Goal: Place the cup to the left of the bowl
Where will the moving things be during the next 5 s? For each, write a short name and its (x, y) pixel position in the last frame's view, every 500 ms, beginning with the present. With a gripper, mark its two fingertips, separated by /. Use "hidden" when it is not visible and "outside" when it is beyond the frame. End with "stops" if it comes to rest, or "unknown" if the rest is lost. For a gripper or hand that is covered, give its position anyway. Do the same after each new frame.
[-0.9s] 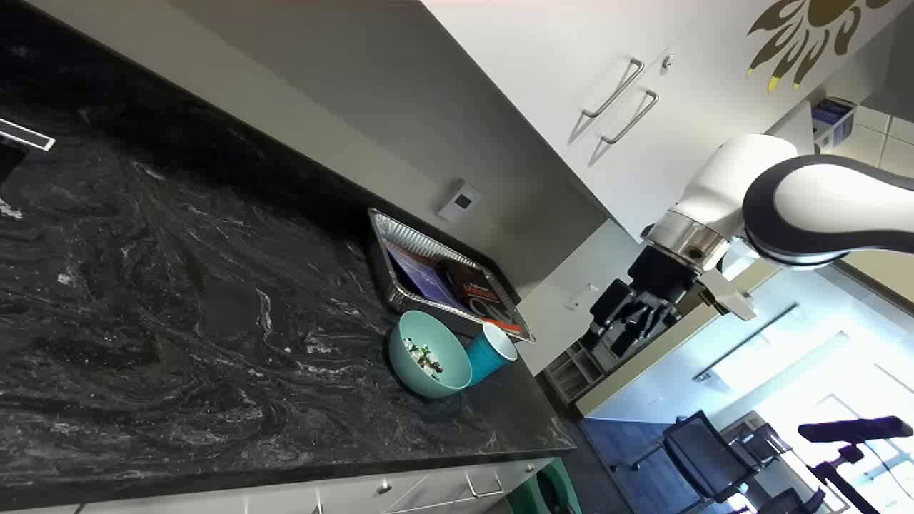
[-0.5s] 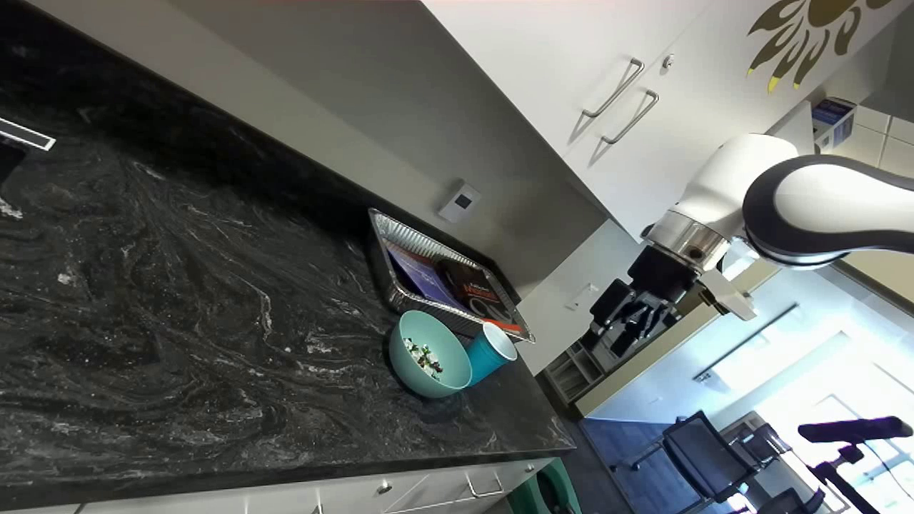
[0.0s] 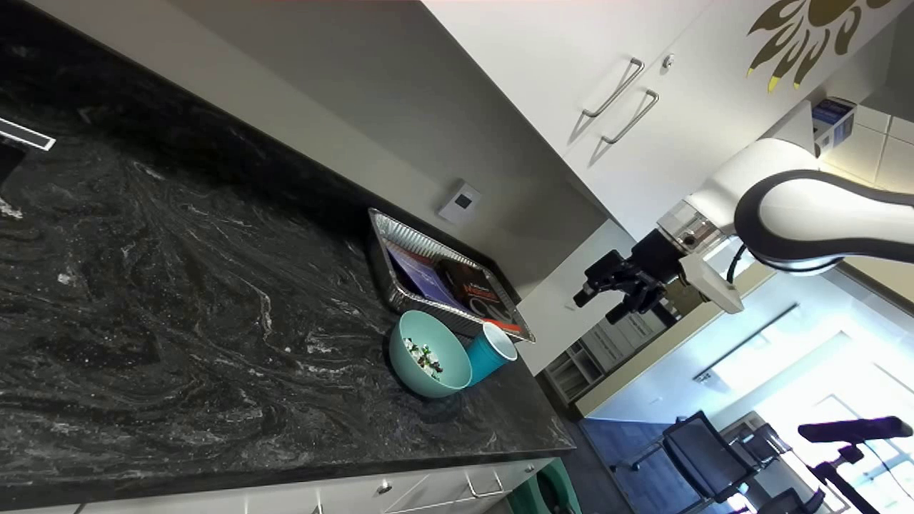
teal plastic cup: (488, 354) (488, 354) (488, 354) (488, 354) (488, 354) (490, 353) (491, 354) (491, 350) (505, 330) (499, 328) (467, 348)
gripper: (607, 319)/(578, 303) (597, 328)/(566, 308) (572, 355)/(541, 334) (547, 366)/(519, 343) (536, 369)/(509, 345) (528, 373)/(507, 356) (516, 366)/(512, 362) (514, 348)/(512, 347) (535, 322)/(533, 320) (527, 313)/(526, 312) (487, 324)/(486, 324)

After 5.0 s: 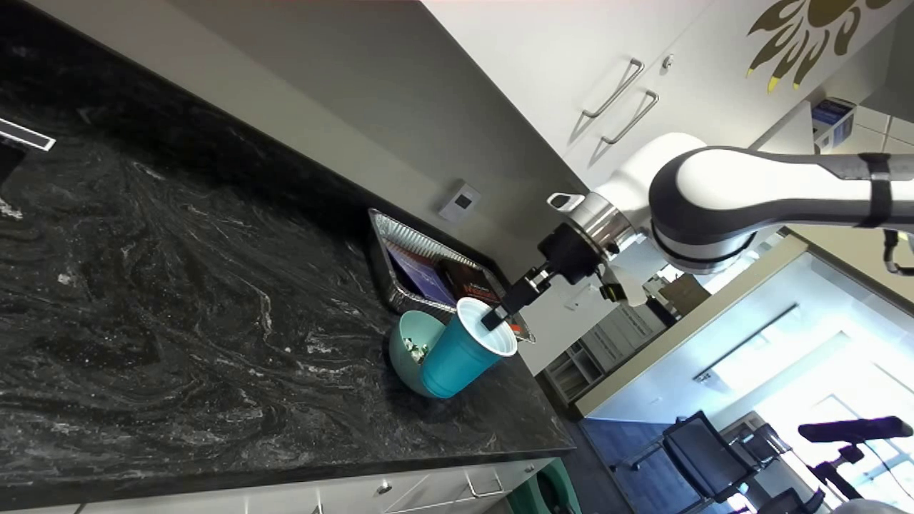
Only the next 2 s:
teal plastic cup: (467, 348) (418, 348) (392, 328) (370, 330) (367, 334)
gripper: (487, 324)/(486, 324) (433, 320)/(433, 322) (406, 300)/(406, 302) (386, 303)/(385, 304) (386, 293)/(383, 307)

